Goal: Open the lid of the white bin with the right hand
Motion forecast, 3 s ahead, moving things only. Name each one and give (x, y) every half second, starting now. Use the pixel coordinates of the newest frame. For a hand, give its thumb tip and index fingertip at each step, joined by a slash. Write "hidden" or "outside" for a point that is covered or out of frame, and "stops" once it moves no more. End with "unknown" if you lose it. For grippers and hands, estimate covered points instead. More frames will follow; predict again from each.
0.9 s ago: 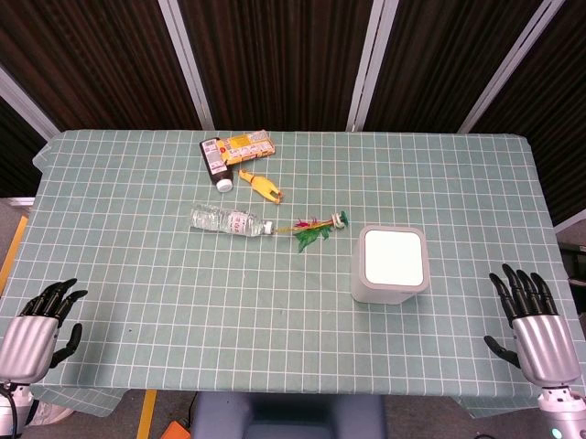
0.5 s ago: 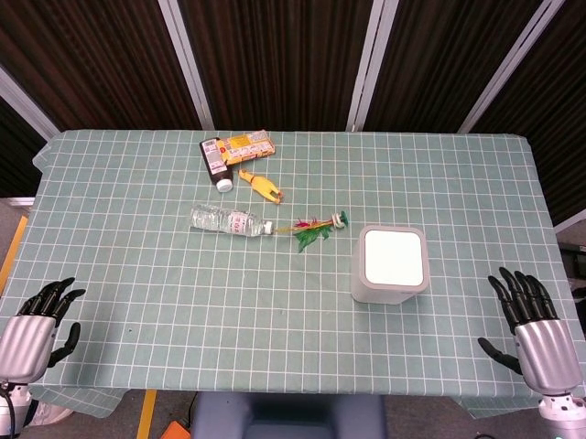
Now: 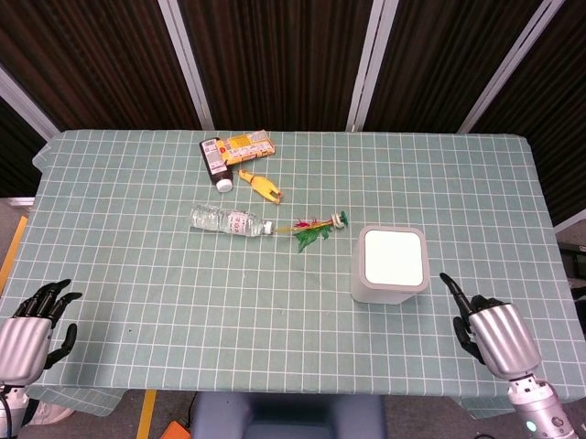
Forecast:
right robot hand: (456, 319)/(442, 274) (441, 320)/(419, 281) (433, 309)/(413, 270) (429, 308)/(410, 269) (428, 305)/(409, 267) (433, 301)/(419, 258) (479, 311)/(480, 260)

